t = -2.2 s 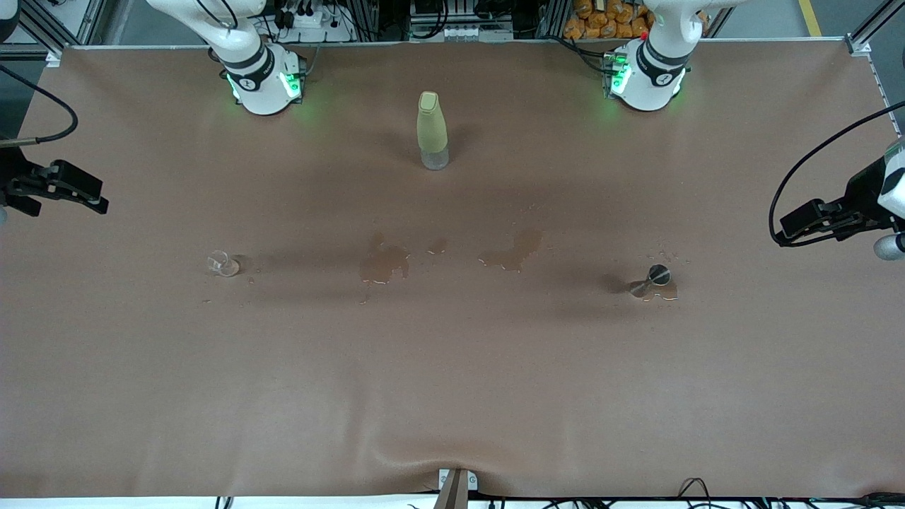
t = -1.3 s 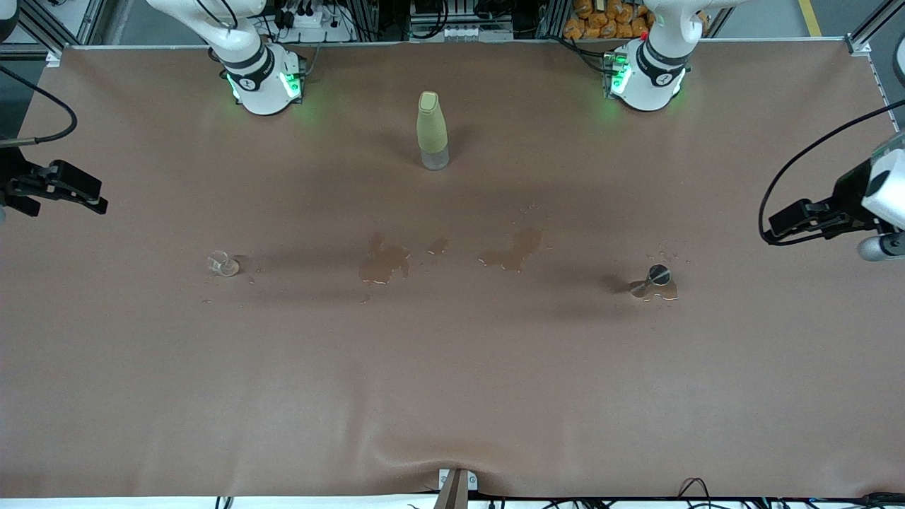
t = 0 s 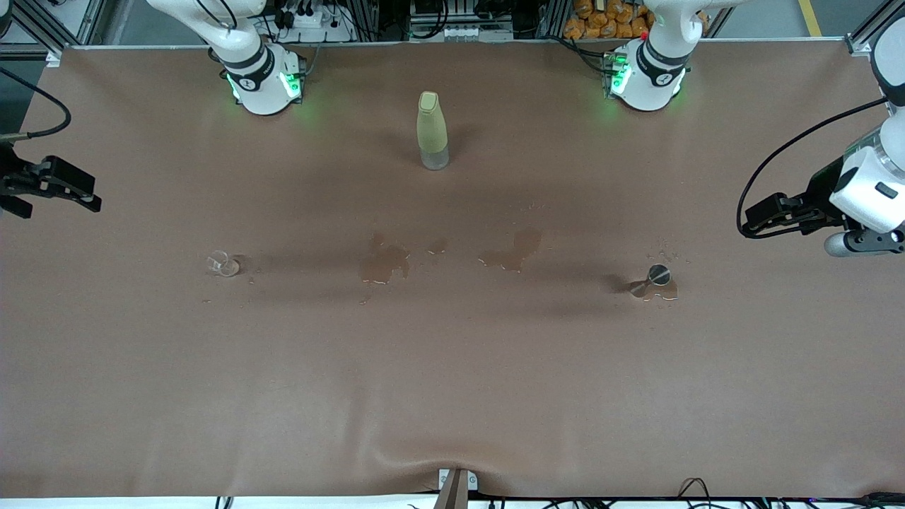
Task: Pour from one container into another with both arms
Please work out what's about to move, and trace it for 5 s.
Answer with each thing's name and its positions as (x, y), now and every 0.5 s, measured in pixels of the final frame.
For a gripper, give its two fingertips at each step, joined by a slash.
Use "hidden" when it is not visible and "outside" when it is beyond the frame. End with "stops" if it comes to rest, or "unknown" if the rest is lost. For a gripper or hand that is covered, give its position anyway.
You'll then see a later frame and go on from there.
robot's left gripper: (747, 234)/(798, 231) (746, 234)/(798, 231) (746, 234)/(798, 231) (745, 234)/(797, 231) (743, 234)/(793, 231) (761, 245)/(800, 236) (763, 250)/(795, 238) (751, 251)/(784, 239) (750, 257)/(776, 235) (752, 264)/(760, 236) (744, 276)/(743, 243)
robot's right gripper: (33, 213)/(97, 207) (30, 212)/(94, 207) (33, 210)/(99, 204) (21, 209)/(89, 203) (27, 205)/(89, 197) (12, 191)/(73, 181) (8, 194)/(66, 169) outside/(35, 162) outside/(10, 164) (15, 233)/(34, 185) (80, 252)/(94, 210)

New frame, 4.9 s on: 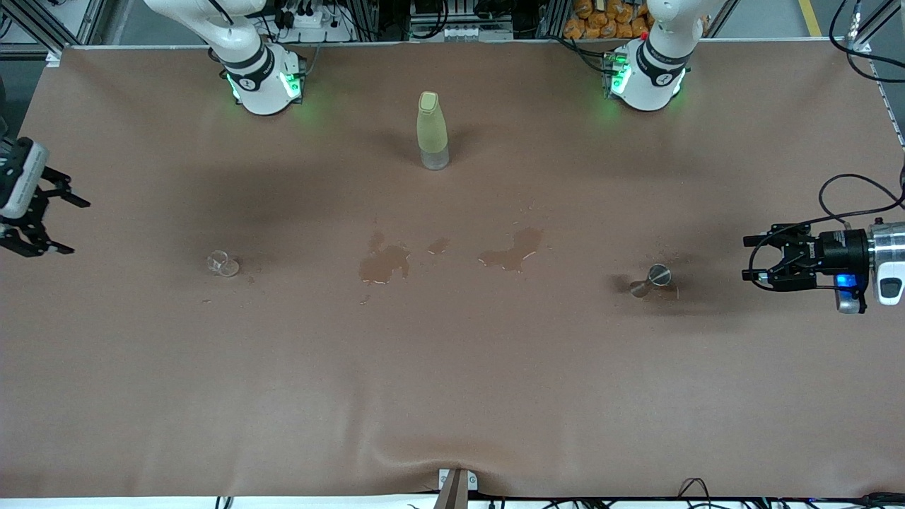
robot's left gripper: (743, 275)/(743, 243) (753, 278)/(745, 243) (739, 280)/(732, 245) (726, 284)/(720, 248) (706, 290)/(701, 253) (686, 285)/(684, 249) (664, 281)/(665, 245) (662, 284)/(663, 248) (657, 291)/(657, 255) stops
robot's right gripper: (71, 251)/(86, 208) (120, 262)/(131, 223) (146, 274)/(157, 238) (167, 275)/(178, 242) (186, 274)/(198, 241) (195, 275)/(209, 242) (197, 279)/(213, 247) (201, 282)/(216, 250) (215, 286)/(229, 254) (226, 290)/(240, 258) (232, 289)/(244, 264)

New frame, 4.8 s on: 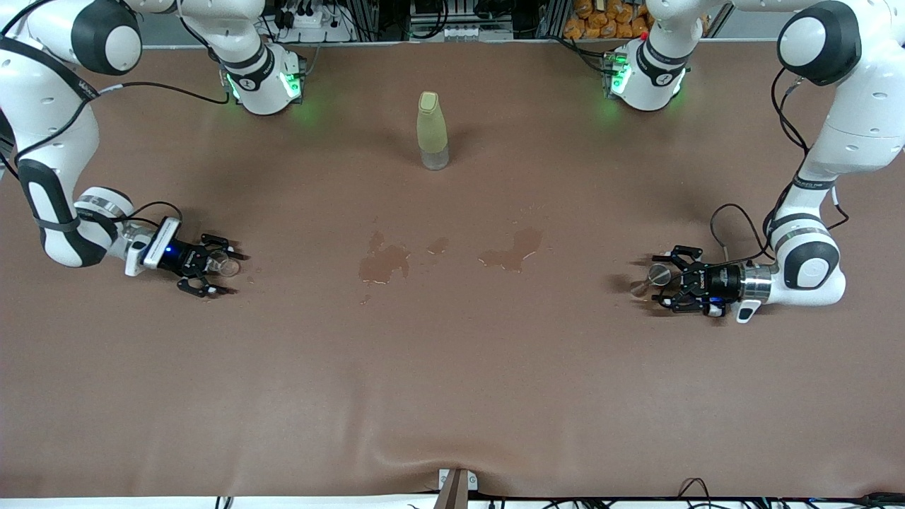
small clear glass cup: (222, 263) (222, 263) (222, 263) (222, 263) (208, 263) (193, 254) (186, 249) (183, 248) (179, 246) (176, 242) (180, 232)
robot's right gripper: (228, 291)/(242, 259) (238, 283)/(244, 271) (242, 280)/(244, 274) (245, 278)/(248, 272) (234, 277)/(236, 270) (220, 264)/(222, 256) (212, 257)/(213, 249) (213, 256)/(214, 248) (212, 256)/(214, 248) (207, 250)/(208, 241) (210, 237)/(211, 228)

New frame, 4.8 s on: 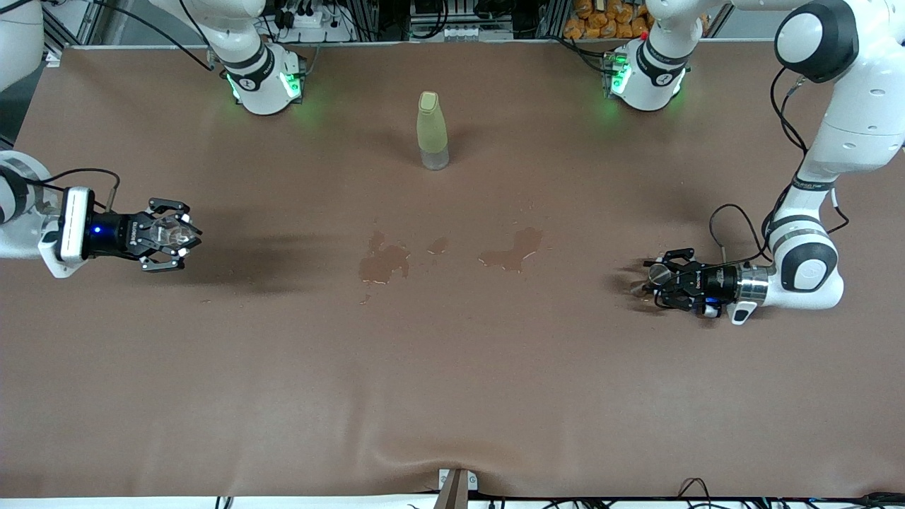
small clear glass cup: (177, 233) (188, 228) (199, 223) (218, 220) (248, 219) (278, 217) (313, 214) (346, 211) (366, 210) (377, 207) (382, 201)
steel jigger: (651, 280) (646, 279) (641, 279) (610, 280) (543, 283) (481, 283) (443, 265) (408, 248) (394, 244) (389, 249) (386, 249)
robot's left gripper: (643, 287)/(644, 264) (642, 282)/(643, 271) (640, 284)/(640, 274) (608, 285)/(609, 274) (539, 291)/(541, 280) (468, 295)/(468, 283) (420, 273)/(421, 262) (400, 258)/(401, 248) (382, 256)/(383, 247) stops
robot's right gripper: (207, 240)/(208, 232) (214, 228)/(214, 219) (221, 224)/(221, 215) (248, 216)/(247, 208) (278, 212)/(277, 203) (312, 215)/(310, 207) (350, 212)/(349, 204) (375, 210)/(374, 202) (402, 209)/(401, 201) (406, 207)/(405, 199) (414, 200)/(413, 192)

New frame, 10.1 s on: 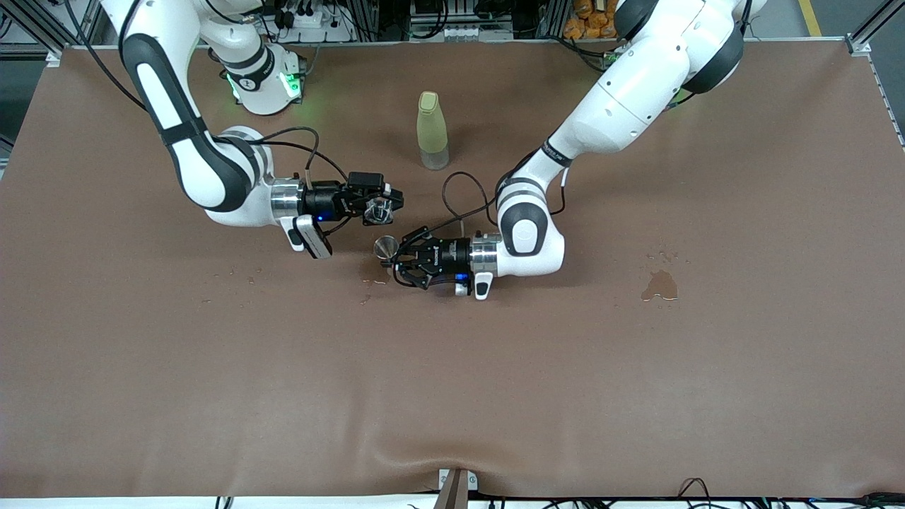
small clear glass cup: (379, 209) (379, 209) (379, 210) (379, 210) (379, 211) (371, 217) (340, 226) (273, 228) (238, 231) (222, 237) (230, 245)
steel jigger: (387, 252) (387, 252) (387, 252) (387, 252) (387, 252) (387, 253) (404, 271) (430, 285) (466, 285) (507, 281) (554, 279)
robot's left gripper: (381, 264)/(381, 254) (381, 264)/(381, 255) (381, 264)/(381, 255) (381, 264)/(381, 255) (381, 264)/(381, 255) (381, 264)/(381, 255) (395, 283)/(395, 273) (421, 300)/(420, 290) (454, 299)/(452, 289) (498, 295)/(496, 285) (542, 294)/(540, 284)
robot's right gripper: (413, 200)/(412, 195) (413, 200)/(412, 196) (412, 202)/(411, 198) (412, 202)/(411, 200) (412, 203)/(410, 201) (409, 207)/(408, 202) (379, 227)/(379, 218) (306, 236)/(307, 227) (251, 231)/(252, 223) (250, 244)/(251, 238) (258, 252)/(259, 245)

